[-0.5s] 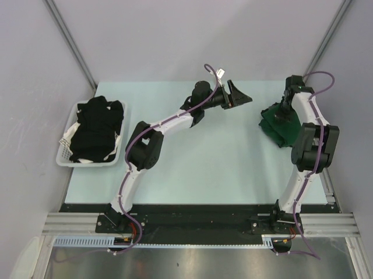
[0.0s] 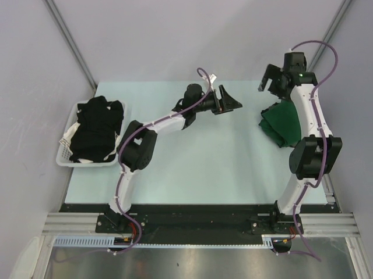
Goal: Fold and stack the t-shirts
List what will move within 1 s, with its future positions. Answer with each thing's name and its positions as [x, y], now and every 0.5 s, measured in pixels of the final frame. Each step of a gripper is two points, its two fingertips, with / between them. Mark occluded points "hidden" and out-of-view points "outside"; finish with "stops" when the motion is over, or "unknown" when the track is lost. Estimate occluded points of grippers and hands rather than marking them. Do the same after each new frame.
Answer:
robot's left gripper: [233, 109]/[241, 105] [185, 100]/[199, 99] [146, 109]/[166, 110]
robot's right gripper: [260, 90]/[279, 97] [243, 84]/[265, 87] [229, 104]/[250, 102]

